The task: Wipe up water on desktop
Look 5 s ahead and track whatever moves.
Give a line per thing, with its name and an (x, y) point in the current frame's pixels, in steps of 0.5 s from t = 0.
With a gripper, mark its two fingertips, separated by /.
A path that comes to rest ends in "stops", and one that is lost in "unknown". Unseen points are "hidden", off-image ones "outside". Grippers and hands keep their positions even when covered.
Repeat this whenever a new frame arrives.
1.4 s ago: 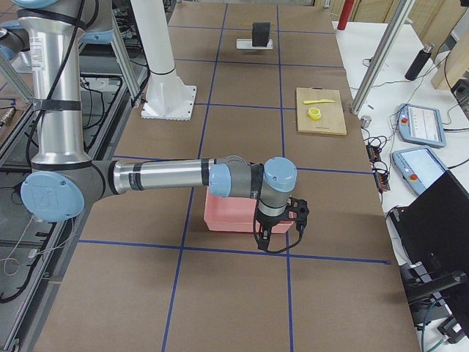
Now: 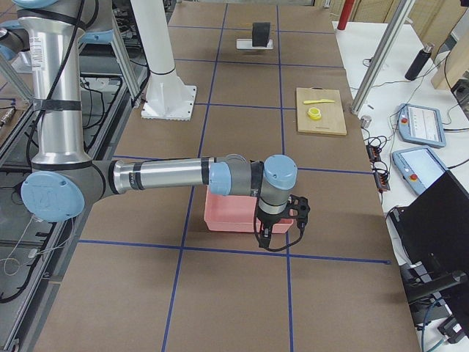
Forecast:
robot's left gripper: outside outside outside outside outside outside outside/(261, 3) (250, 5)/(254, 5) (255, 8)/(259, 7) (257, 15)/(261, 14) (258, 18)/(261, 18)
robot's right gripper: (266, 219)/(263, 244) (267, 217)/(265, 242) (266, 218)/(264, 242) (266, 218)/(263, 243) (268, 217)/(265, 242) (273, 209)/(272, 234) (275, 203)/(274, 228) (275, 202)/(274, 227) (273, 204)/(273, 228) (273, 203)/(272, 228) (280, 172)/(280, 196)

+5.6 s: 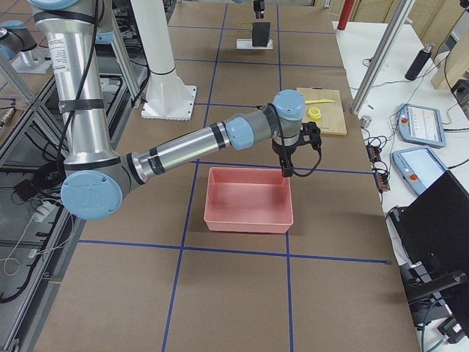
dark grey cloth: (261, 34) (261, 34) (261, 34) (261, 33) (260, 27) (261, 21) (273, 18) (286, 15) (286, 31) (283, 51) (279, 64)
robot's left gripper: (257, 21)/(261, 20) (257, 23)/(261, 23) (259, 25)/(260, 25) (259, 25)/(259, 25) (257, 22)/(257, 22) (260, 9)/(260, 9) (273, 0)/(273, 0) (288, 1)/(288, 0) (292, 20)/(293, 20) (287, 40)/(287, 40) (280, 54)/(280, 54)
robot's right gripper: (280, 152)/(285, 174) (279, 142)/(286, 163) (281, 139)/(288, 159) (281, 139)/(288, 159) (281, 138)/(288, 159) (280, 139)/(287, 159) (278, 132)/(287, 152) (276, 117)/(289, 134) (274, 85)/(287, 100) (261, 70)/(274, 81) (251, 64)/(265, 73)

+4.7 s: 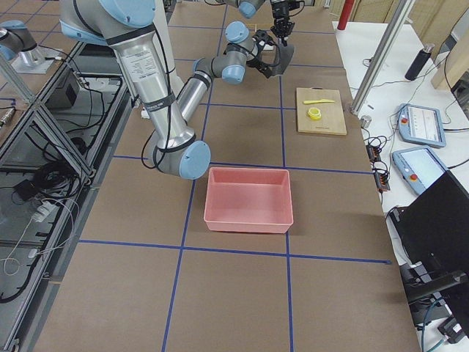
dark grey cloth: (282, 59) (277, 67) (272, 71) (266, 73) (262, 75) (259, 76) (257, 78) (260, 90) (263, 102) (266, 122) (269, 145)
robot's left gripper: (284, 47)/(284, 47) (278, 57)/(278, 57) (273, 57)/(274, 57) (266, 60)/(267, 60) (265, 61)/(265, 61) (265, 61)/(265, 61) (262, 61)/(269, 60) (261, 54)/(274, 52) (272, 39)/(283, 37) (280, 25)/(284, 26) (282, 9)/(283, 13)
robot's right gripper: (256, 67)/(269, 77) (250, 64)/(263, 73) (251, 66)/(262, 74) (251, 67)/(261, 73) (254, 68)/(260, 72) (257, 70)/(257, 70) (257, 70)/(257, 70) (259, 73)/(259, 73) (262, 90)/(262, 91) (270, 114)/(270, 114) (268, 136)/(269, 137)

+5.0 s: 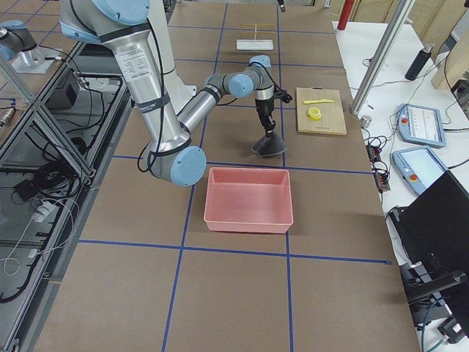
dark grey cloth: (269, 145) (256, 144) (242, 137) (229, 117) (222, 99) (233, 110) (244, 121) (254, 132) (263, 143) (264, 144) (252, 132)
robot's right gripper: (268, 136)/(269, 137) (252, 142)/(252, 142) (234, 130)/(234, 130) (222, 109)/(223, 109) (221, 91)/(221, 92) (231, 106)/(231, 106) (246, 123)/(246, 124) (258, 138)/(258, 138) (270, 154)/(270, 154) (266, 149)/(266, 150) (251, 133)/(251, 134)

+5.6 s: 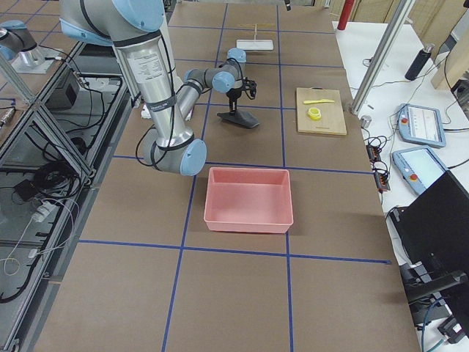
dark grey cloth: (239, 119) (252, 128) (256, 144) (258, 160) (261, 176) (254, 194) (248, 208) stops
robot's left gripper: (287, 6)/(288, 11) (280, 3)/(281, 11) outside/(271, 2) outside/(267, 2) outside/(265, 2) outside/(264, 2) outside/(264, 2) outside/(260, 5) outside/(256, 4) outside/(256, 1) outside
robot's right gripper: (232, 115)/(232, 116) (249, 122)/(249, 122) (273, 130)/(273, 131) (288, 146)/(288, 147) (262, 167)/(262, 167) (253, 170)/(253, 183) (261, 176)/(261, 198) (268, 208)/(267, 232) (269, 231)/(268, 256) (272, 232)/(269, 258) (276, 225)/(274, 251)

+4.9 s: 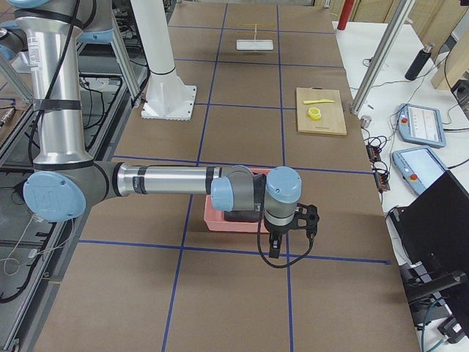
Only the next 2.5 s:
robot's right gripper: (276, 226)/(274, 253) (274, 220)/(271, 246) (268, 215)/(263, 241) (263, 225)/(257, 251) stops

